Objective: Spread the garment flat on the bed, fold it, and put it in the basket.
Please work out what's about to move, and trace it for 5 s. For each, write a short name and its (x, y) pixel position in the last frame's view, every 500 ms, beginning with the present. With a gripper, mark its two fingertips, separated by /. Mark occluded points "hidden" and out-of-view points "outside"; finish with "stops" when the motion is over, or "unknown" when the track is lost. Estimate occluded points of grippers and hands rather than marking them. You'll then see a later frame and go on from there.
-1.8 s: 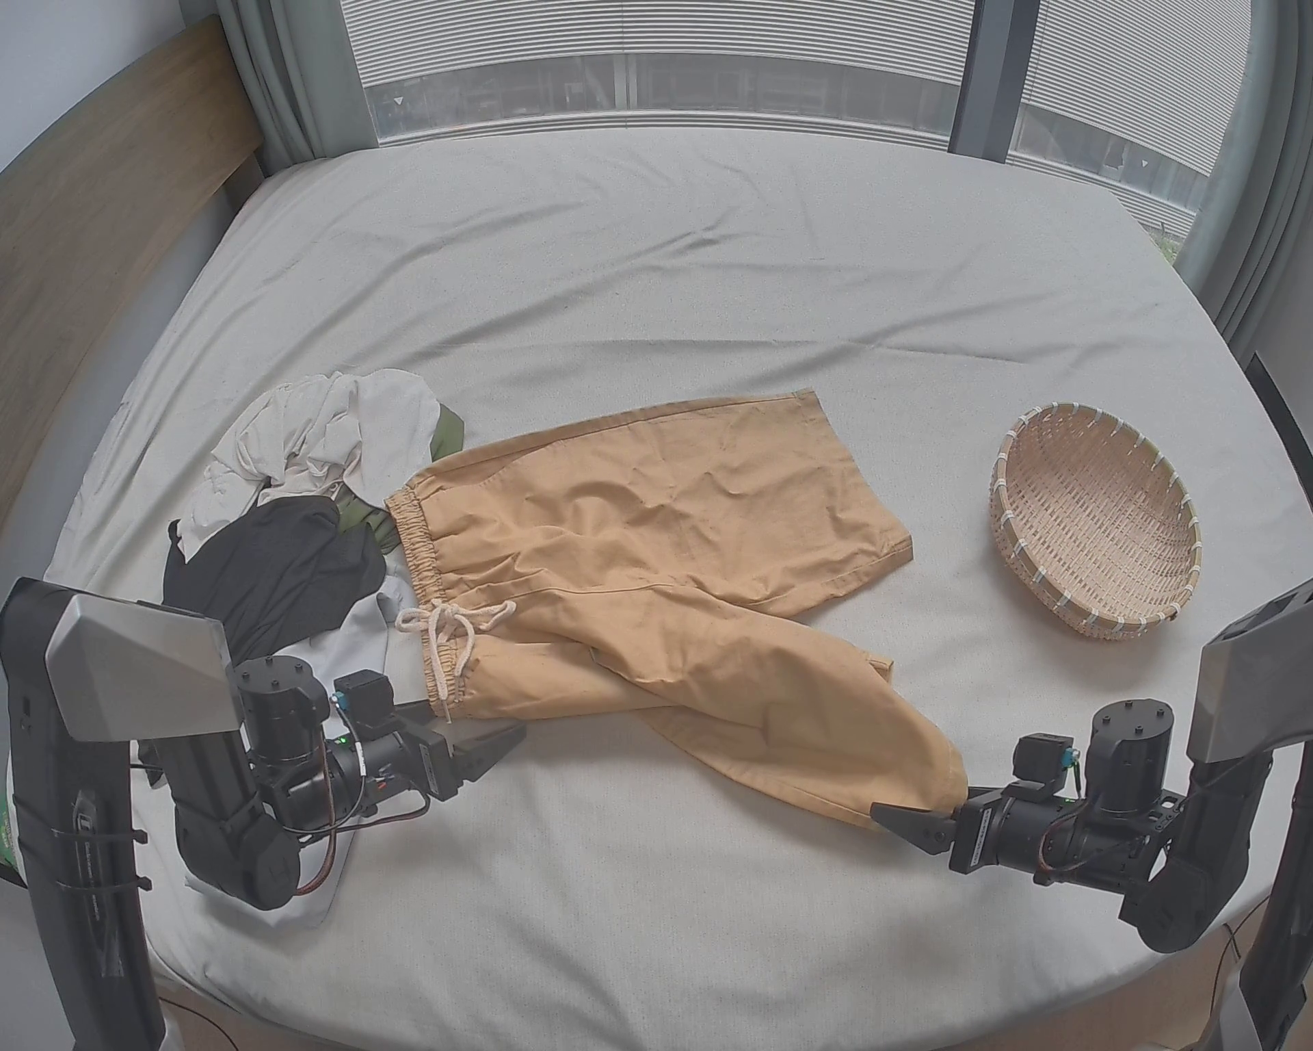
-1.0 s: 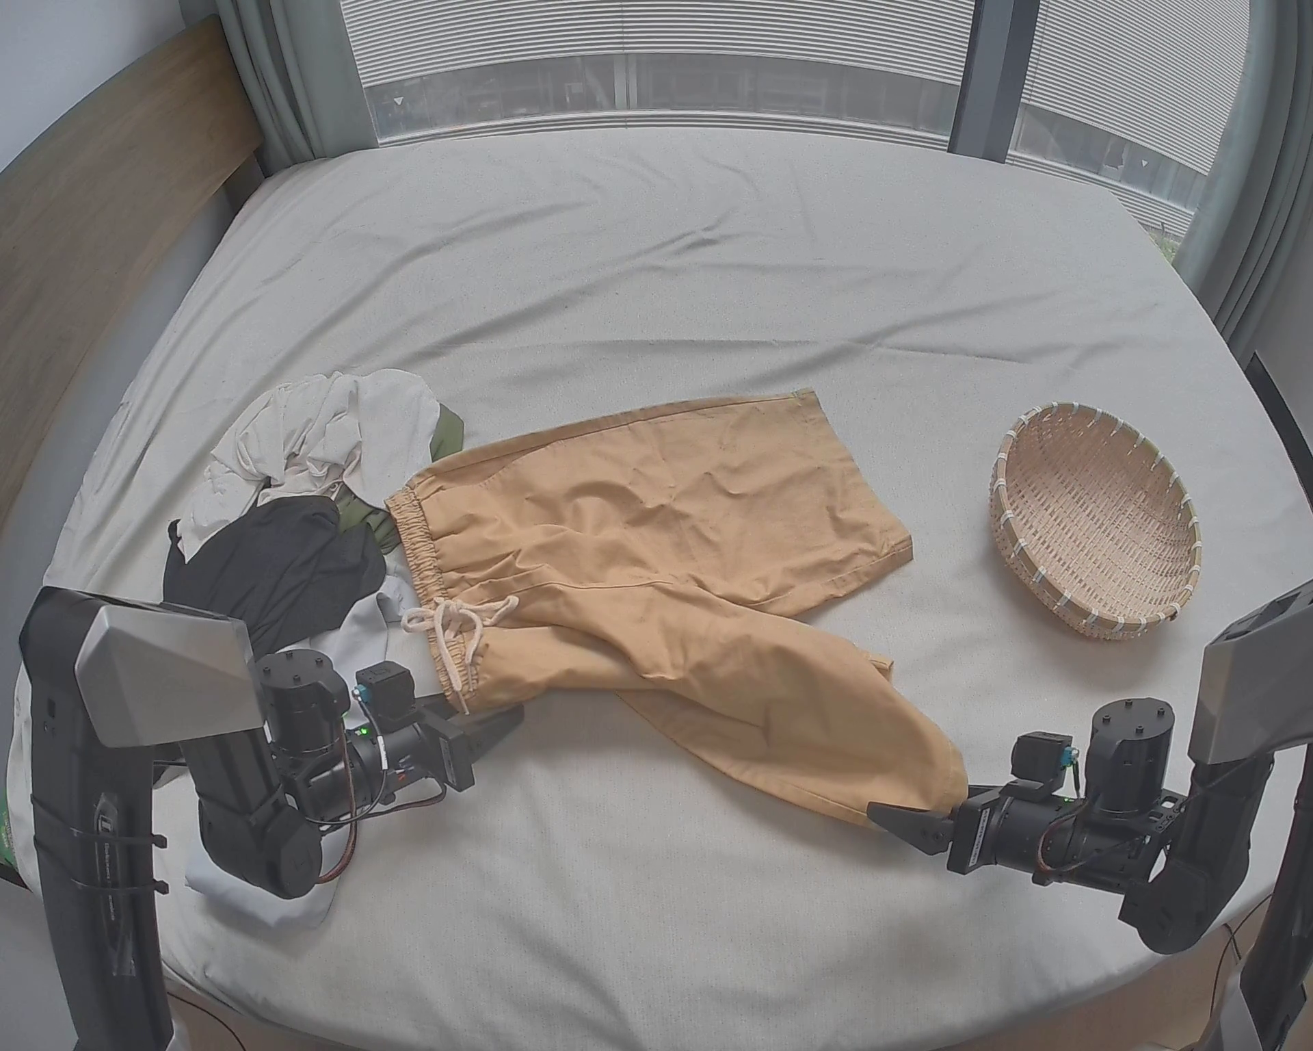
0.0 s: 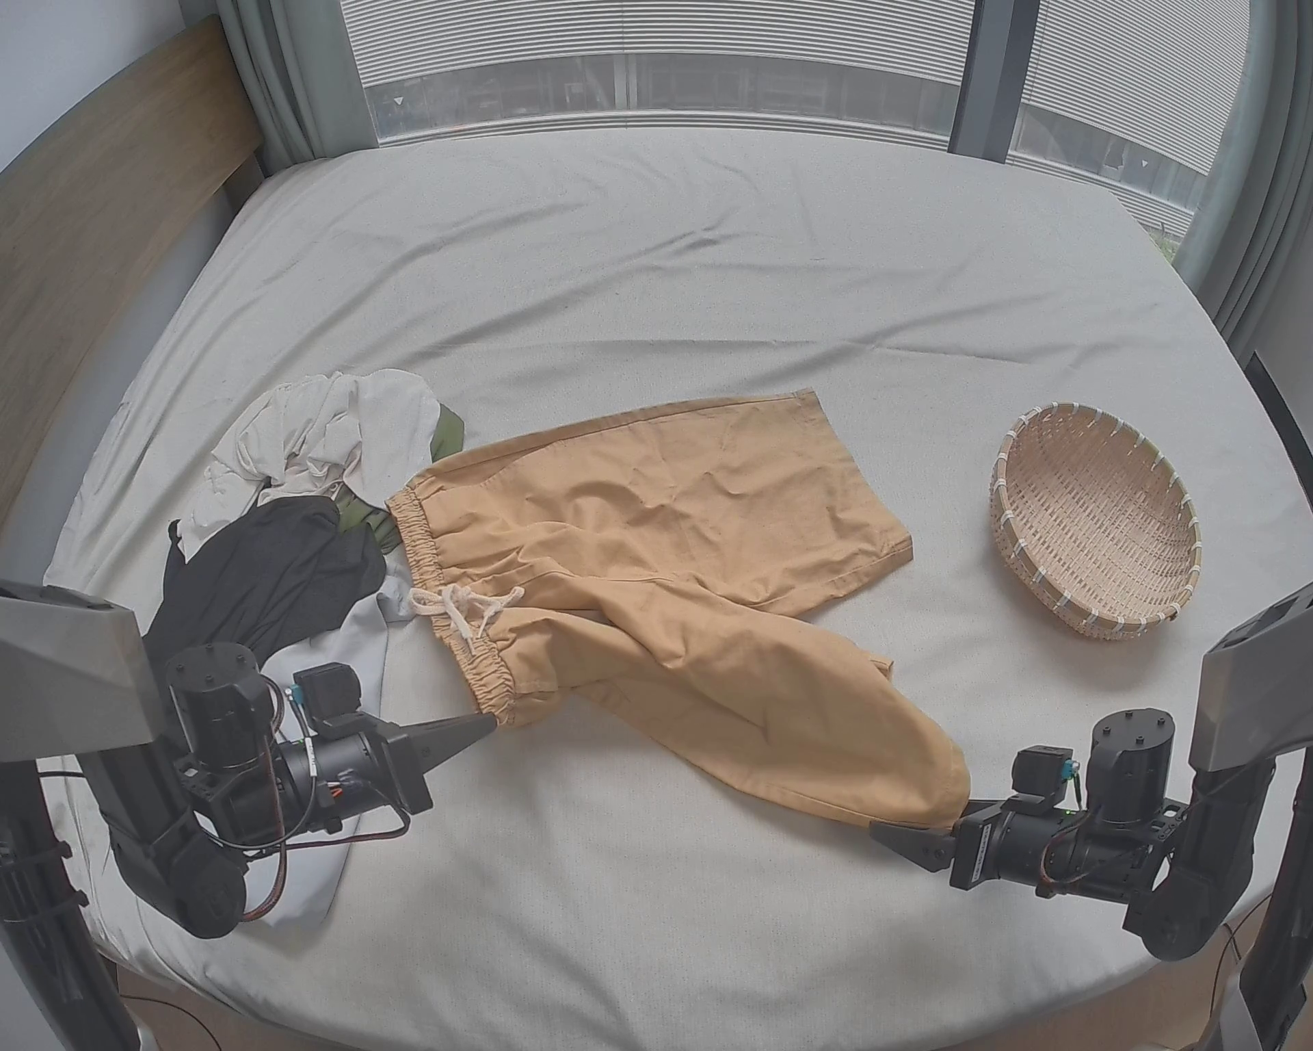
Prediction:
tan drawstring shorts: (685, 599) (685, 601) (685, 603) (682, 631) (679, 640) (679, 640) (679, 640) (679, 640) (671, 654) (665, 663) (663, 668)
robot's left gripper: (487, 716)/(490, 716) (482, 705)/(484, 706) (474, 699)/(476, 699) (440, 752)/(442, 752) (445, 813)/(447, 813) (435, 789)/(457, 793) (438, 771)/(492, 787) (477, 765)/(492, 769) (432, 825)/(437, 825) (416, 846)/(420, 846) (396, 849)/(437, 855)
robot's right gripper: (875, 822)/(943, 800) (880, 821)/(933, 805) (931, 812)/(935, 811) (982, 844)/(985, 843) (947, 866)/(956, 862) (906, 872)/(975, 846) (904, 877)/(974, 851) (904, 873)/(973, 847) (905, 875)/(976, 849) (892, 877)/(962, 851) (877, 847)/(945, 830)

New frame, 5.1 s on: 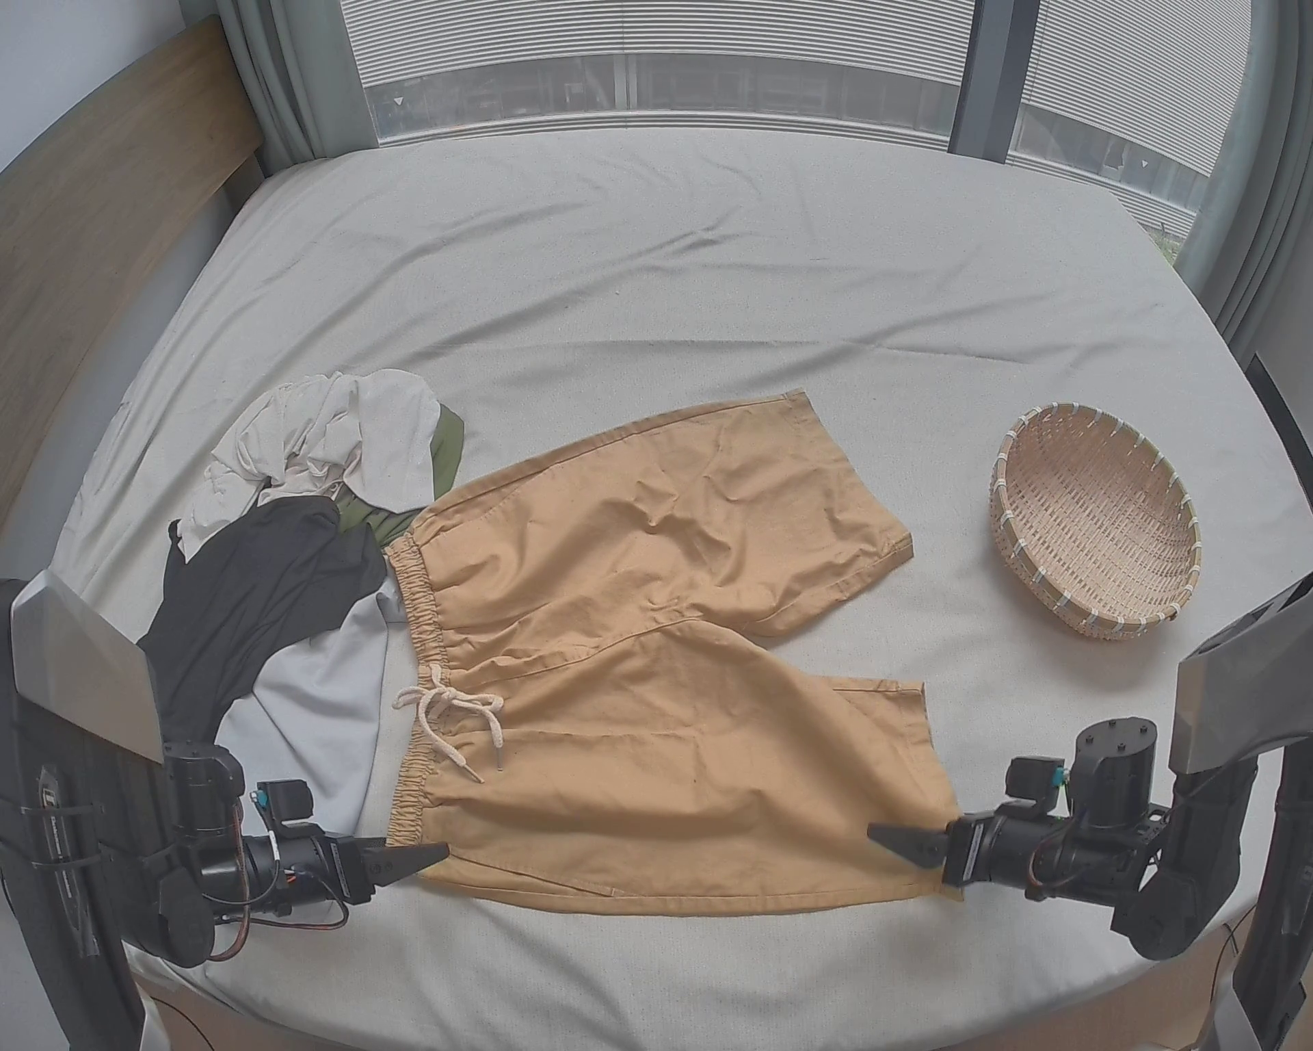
robot's left gripper: (391, 835)/(443, 844) (422, 784)/(477, 802) (426, 772)/(488, 791) (424, 796)/(486, 814) (413, 822)/(478, 836) (402, 838)/(467, 849) (395, 851)/(456, 857) (427, 843)/(432, 844) (427, 832)/(432, 832) stops
robot's right gripper: (873, 809)/(940, 803) (894, 673)/(957, 689) (883, 683)/(929, 691) (917, 656)/(922, 656) (946, 600)/(951, 601) (912, 623)/(977, 635) (915, 651)/(982, 660) (925, 752)/(994, 752) (912, 846)/(984, 837) (902, 848)/(971, 842) (893, 847)/(960, 844)

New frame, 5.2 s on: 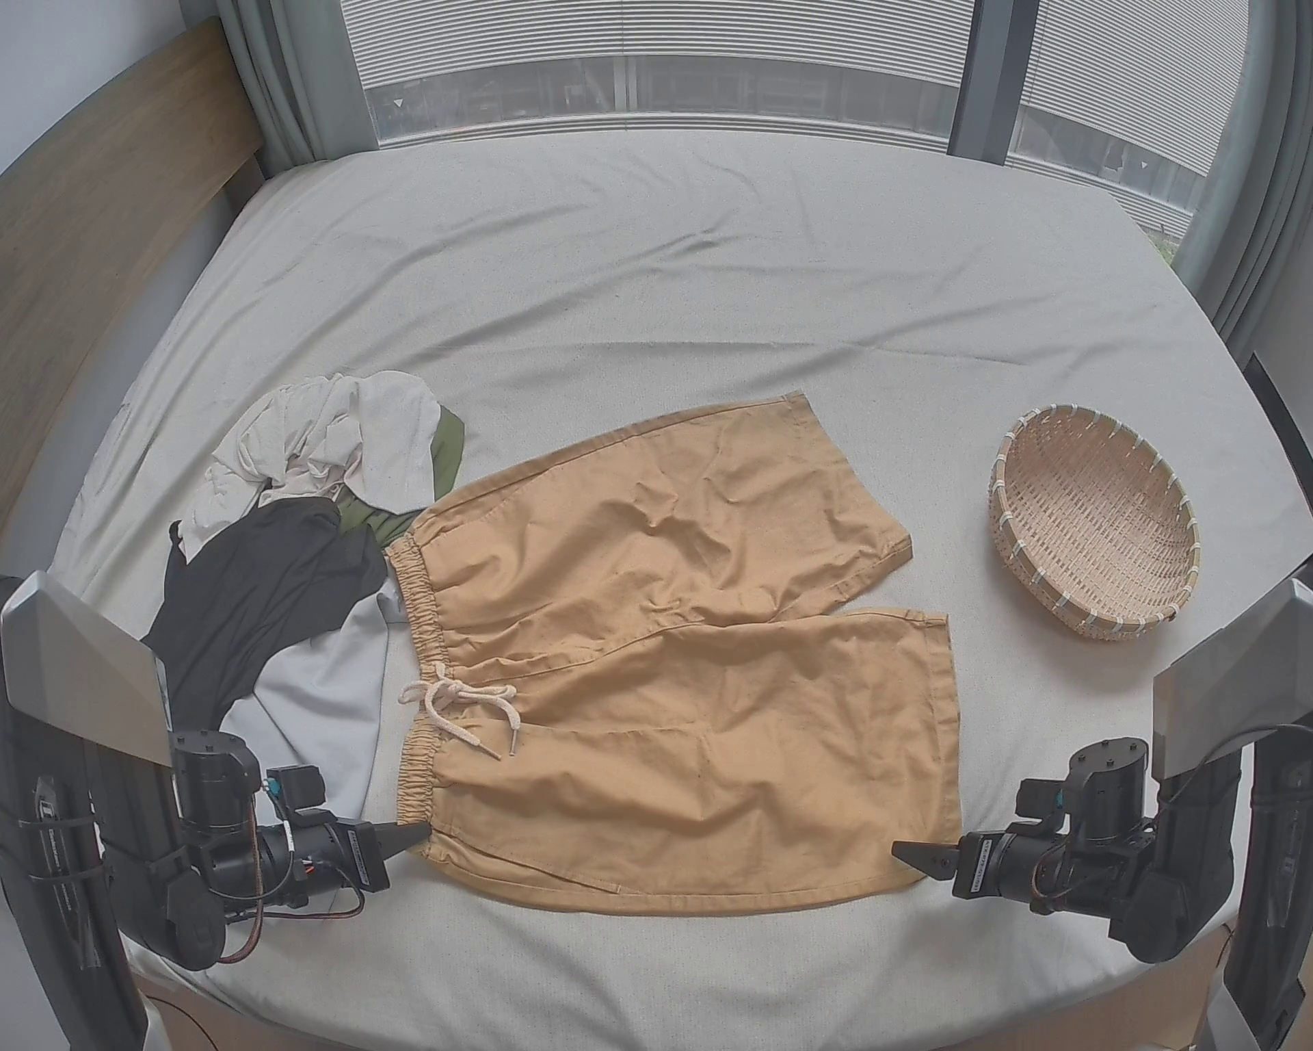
tan drawstring shorts: (673, 665) (673, 665) (673, 665) (673, 665) (673, 665) (673, 665) (673, 665) (682, 699) (685, 737) (673, 714) (673, 662)
robot's left gripper: (423, 828)/(428, 828) (421, 828)/(426, 828) (421, 824)/(426, 825) (422, 821)/(427, 822) (421, 825)/(426, 826) (421, 826)/(426, 826) (417, 809)/(422, 809) (407, 875)/(412, 875) (399, 956)/(404, 957) (390, 845)/(395, 846) (389, 766)/(393, 765)
robot's right gripper: (894, 847)/(961, 844) (896, 849)/(962, 846) (934, 836)/(937, 836) (953, 831)/(956, 831) (901, 850)/(973, 842) (925, 847)/(934, 847) (942, 837)/(946, 836) (971, 889)/(975, 888) (993, 916)/(998, 915) (995, 791)/(1000, 791) (976, 611)/(979, 613)

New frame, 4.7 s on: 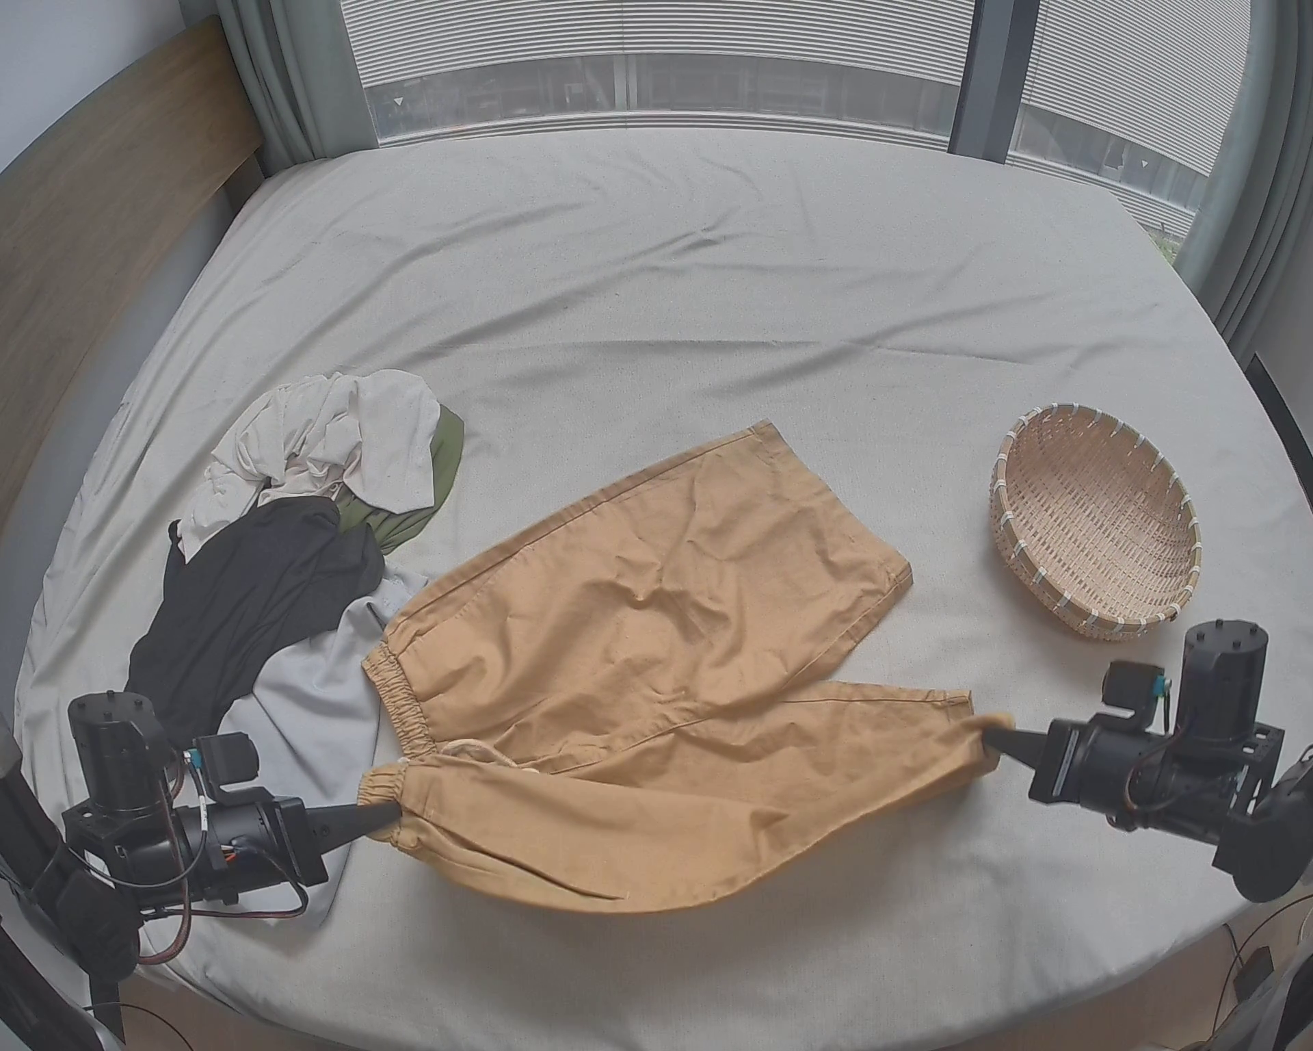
tan drawstring shorts: (667, 690) (677, 644) (671, 615) (657, 605) (650, 601) (646, 602) (636, 606) stops
robot's left gripper: (391, 801)/(396, 801) (379, 734)/(383, 733) (377, 704)/(381, 701) (380, 675)/(384, 672) (369, 648)/(373, 644) (367, 656)/(373, 651) (324, 659)/(373, 610) (439, 677)/(498, 649) (449, 688)/(511, 665) (454, 688)/(516, 666) (458, 696)/(521, 674)
robot's right gripper: (988, 714)/(992, 714) (960, 542)/(964, 544) (901, 437)/(905, 439) (870, 425)/(874, 427) (846, 423)/(850, 425) (822, 404)/(843, 415) (805, 456)/(868, 485) (839, 596)/(901, 630) (813, 593)/(868, 636) (783, 561)/(828, 601) (810, 602)/(813, 604)

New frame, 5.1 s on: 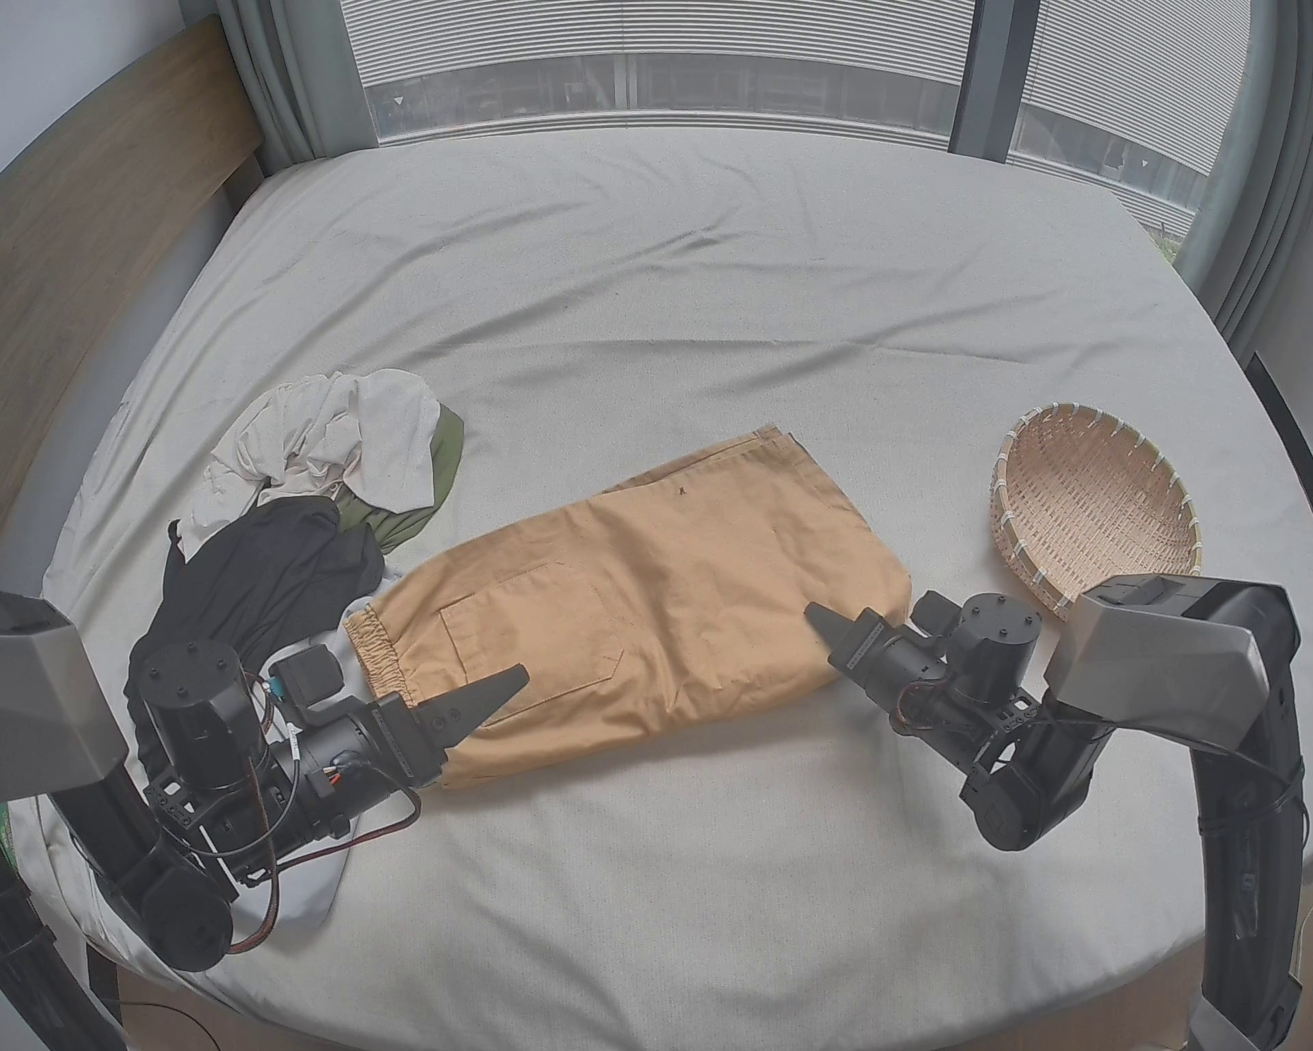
tan drawstring shorts: (634, 612) (700, 655) (725, 678) (734, 688) (734, 688) (726, 689) (708, 692) (701, 693) (694, 693) (709, 695) (743, 697)
robot's left gripper: (457, 696)/(521, 674) (457, 698)/(521, 676) (462, 751)/(528, 729) (453, 778)/(524, 755) (470, 748)/(540, 724) (505, 730)/(514, 727) (439, 722)/(447, 717) (375, 713)/(382, 709) (446, 692)/(453, 688) (595, 631)/(604, 627) (700, 634)/(709, 631)
robot's right gripper: (818, 605)/(821, 608) (895, 678)/(898, 680) (917, 723)/(937, 731) (954, 686)/(1016, 719) (1004, 632)/(1058, 671) (958, 641)/(1014, 676) (922, 640)/(980, 673) (895, 640)/(955, 671) (885, 644)/(946, 674) (887, 637)/(946, 671) (916, 601)/(965, 648)

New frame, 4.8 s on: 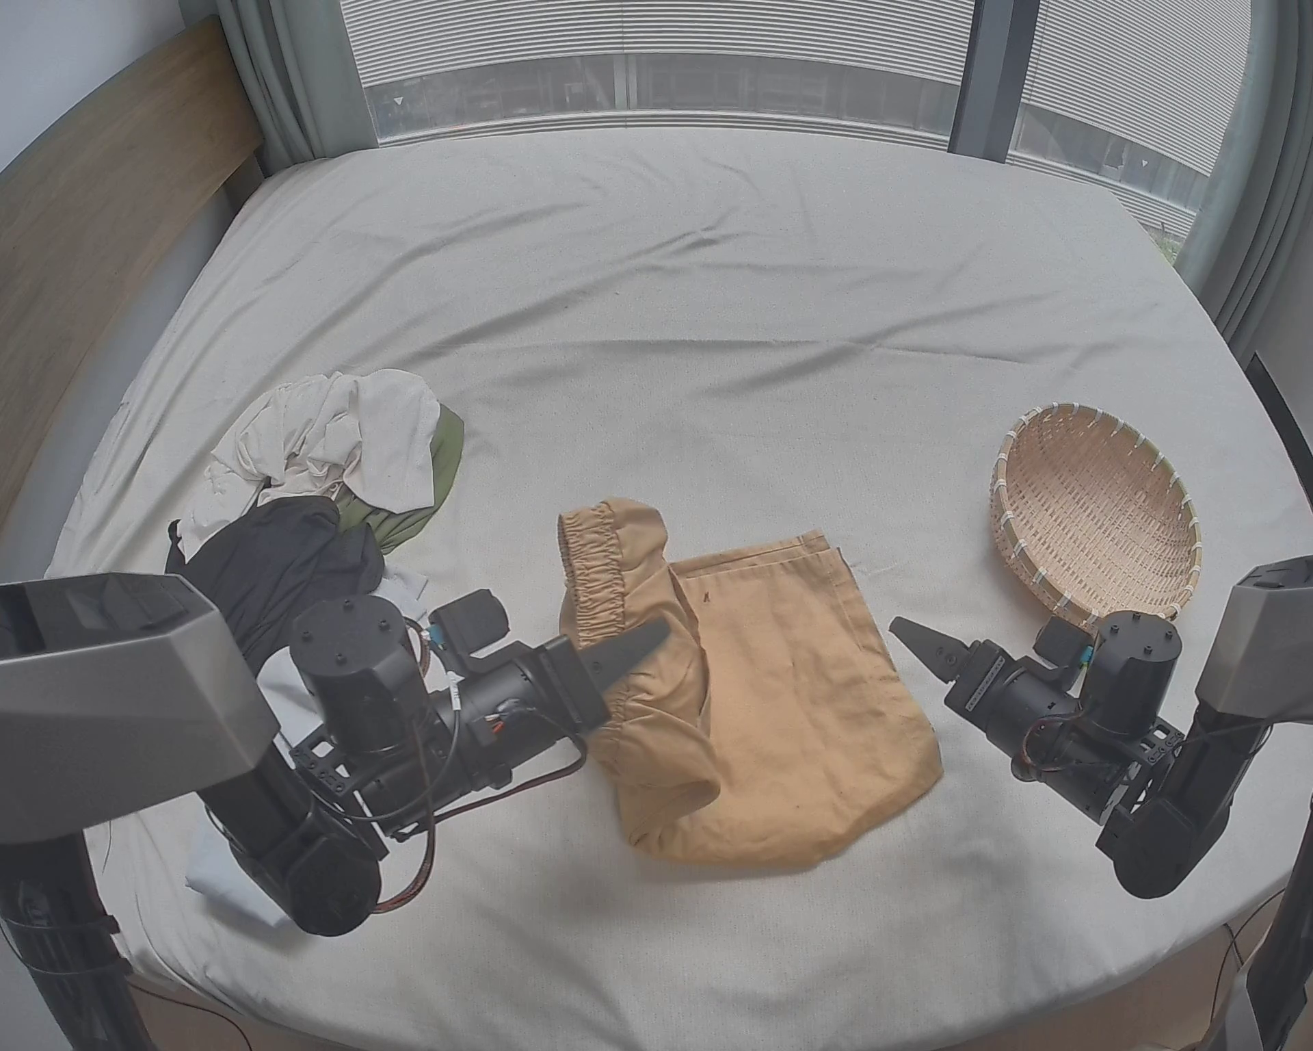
tan drawstring shorts: (739, 696) (749, 698) (759, 700) (767, 702) (766, 702) (763, 702) (762, 702) (760, 702) (766, 686) (777, 660) (823, 597)
robot's left gripper: (664, 630)/(672, 627) (745, 641)/(755, 639) (744, 657)/(780, 650) (687, 695)/(767, 682) (577, 757)/(661, 758) (525, 780)/(610, 783) (521, 783)/(606, 785) (500, 796)/(585, 799) (484, 781)/(571, 788) (467, 752)/(558, 767) (472, 752)/(563, 767)
robot's right gripper: (903, 614)/(955, 657) (927, 593)/(975, 642) (925, 595)/(973, 644) (925, 647)/(976, 693) (904, 713)/(957, 757) (844, 706)/(895, 754) (830, 690)/(882, 736) (838, 715)/(857, 728) (837, 672)/(849, 678) (822, 614)/(834, 615) (845, 541)/(860, 540)

